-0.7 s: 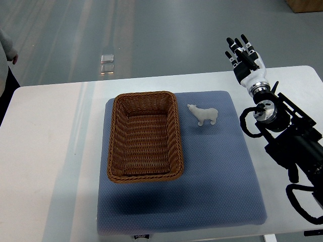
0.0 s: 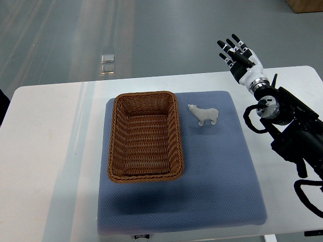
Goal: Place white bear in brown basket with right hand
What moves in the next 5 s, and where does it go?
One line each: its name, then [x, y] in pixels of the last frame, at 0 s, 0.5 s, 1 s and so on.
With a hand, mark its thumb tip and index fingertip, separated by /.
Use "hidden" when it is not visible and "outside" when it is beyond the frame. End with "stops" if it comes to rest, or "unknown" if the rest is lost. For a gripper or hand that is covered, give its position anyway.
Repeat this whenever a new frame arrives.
white toy bear: [203, 114] [203, 114] [203, 114] [203, 114] [204, 113] [206, 109] [217, 68] [206, 47] [167, 70] [149, 106] [151, 110]
black and white robot hand: [230, 51]/[233, 35] [214, 83]/[208, 61] [203, 108]/[191, 82] [200, 118]/[189, 94] [201, 120]/[193, 100] [203, 116]/[198, 99] [212, 74]/[208, 55] [200, 55]/[196, 34] [163, 78]/[159, 58] [144, 113]/[139, 95] [144, 120]/[141, 102]

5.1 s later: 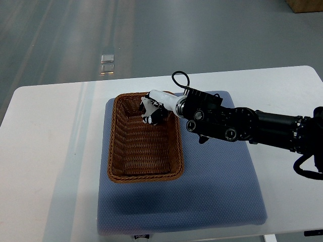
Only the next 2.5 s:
white toy bear: [151, 110] [147, 113] [141, 117] [138, 119] stops
black and white robot hand: [145, 120]/[142, 102] [142, 115]/[137, 95] [137, 105]/[131, 83] [151, 78]/[155, 58] [196, 54]/[210, 38] [237, 49]/[241, 33]

